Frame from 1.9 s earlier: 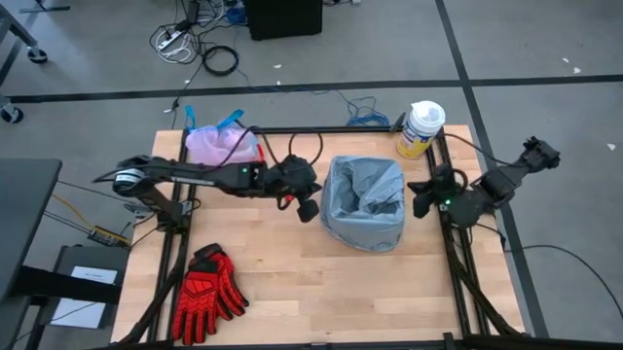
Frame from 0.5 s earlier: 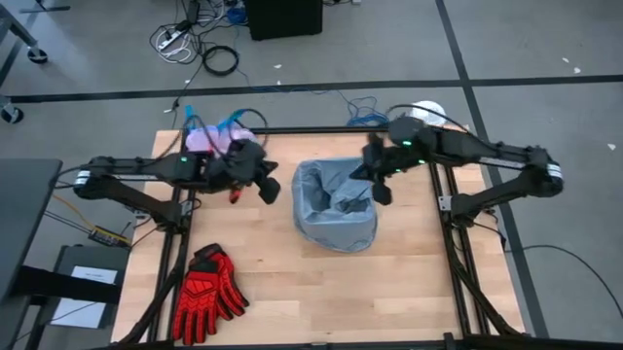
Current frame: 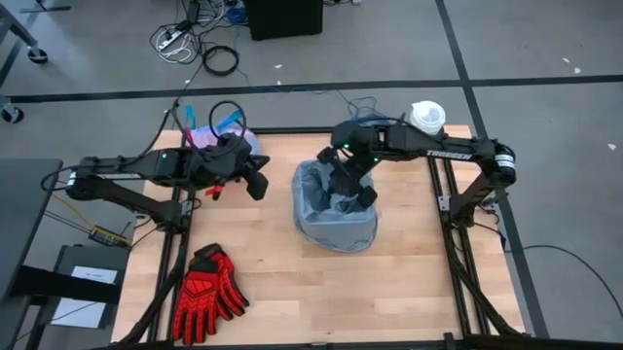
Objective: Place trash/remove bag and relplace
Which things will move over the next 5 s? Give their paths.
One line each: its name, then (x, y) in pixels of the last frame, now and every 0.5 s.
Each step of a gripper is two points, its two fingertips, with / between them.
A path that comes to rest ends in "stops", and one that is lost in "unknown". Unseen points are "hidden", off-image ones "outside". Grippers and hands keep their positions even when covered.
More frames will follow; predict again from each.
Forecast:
robot's left gripper: (270, 158)/(270, 158) (269, 160)/(269, 160) (269, 160)/(269, 160) (269, 164)/(269, 164) (271, 168)/(271, 168) (274, 178)/(274, 178) (275, 179)/(275, 179) (282, 178)/(282, 178) (286, 182)/(286, 182) (291, 196)/(291, 196) (289, 201)/(289, 201)
robot's right gripper: (326, 192)/(326, 192) (323, 206)/(323, 206) (318, 212)/(318, 212) (319, 202)/(319, 202) (313, 187)/(311, 183) (305, 178)/(305, 173) (307, 175)/(306, 171) (311, 149)/(315, 135) (333, 157)/(333, 154) (344, 185)/(344, 185) (339, 183)/(339, 183)

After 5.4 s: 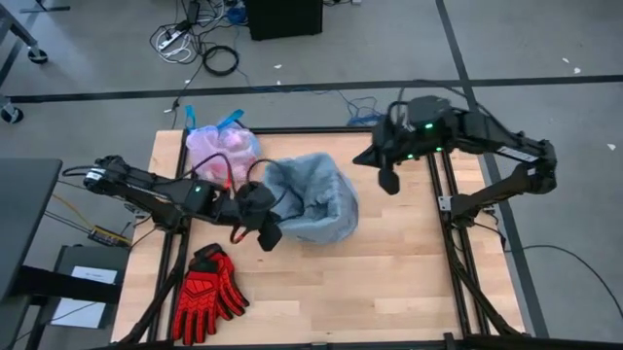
small bin lined with a blue-gray bag: (312, 198) (314, 190) stops
robot's left gripper: (282, 218)/(282, 218) (280, 211)/(280, 211) (270, 214)/(270, 214) (269, 195)/(269, 195) (275, 183)/(275, 183) (284, 191)/(284, 191) (285, 203)/(285, 203) (277, 225)/(278, 226) (293, 217)/(294, 218) (292, 229)/(293, 231) (290, 229)/(290, 230)
robot's right gripper: (351, 162)/(351, 162) (355, 157)/(355, 157) (365, 143)/(365, 143) (366, 142)/(366, 142) (366, 138)/(366, 138) (366, 139)/(366, 139) (368, 138)/(368, 138) (375, 147)/(375, 147) (376, 164)/(376, 164) (375, 172)/(375, 172) (376, 171)/(376, 171)

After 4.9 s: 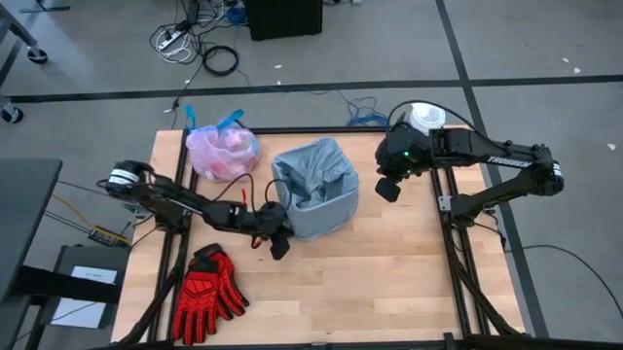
robot's left gripper: (293, 234)/(294, 236) (283, 215)/(284, 215) (276, 185)/(277, 185) (273, 172)/(274, 172) (279, 167)/(280, 167) (279, 183)/(279, 183) (271, 173)/(272, 174) (264, 145)/(264, 145) (264, 160)/(265, 161) (246, 173)/(247, 174) (250, 192)/(250, 192)
robot's right gripper: (376, 171)/(376, 171) (379, 150)/(379, 150) (361, 141)/(361, 141) (349, 172)/(349, 172) (351, 200)/(351, 200) (360, 192)/(360, 192) (371, 179)/(371, 179) (398, 149)/(398, 149) (438, 149)/(438, 149) (414, 165)/(414, 165) (402, 171)/(402, 171)

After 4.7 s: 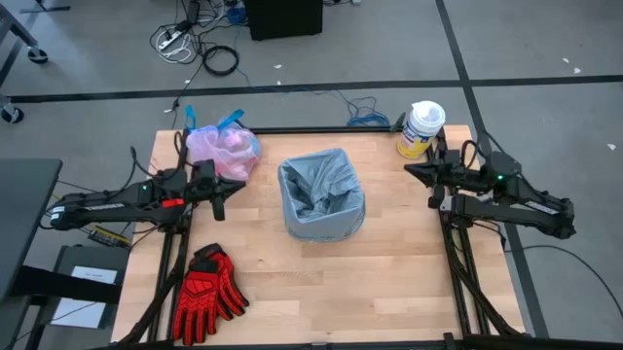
robot's left gripper: (246, 184)/(246, 184) (251, 195)/(251, 195) (243, 198)/(243, 198) (241, 199)/(241, 199) (244, 201)/(244, 201) (244, 198)/(244, 199) stops
robot's right gripper: (405, 166)/(405, 166) (408, 167)/(408, 167) (406, 172)/(406, 172) (391, 183)/(391, 183) (386, 189)/(386, 189) stops

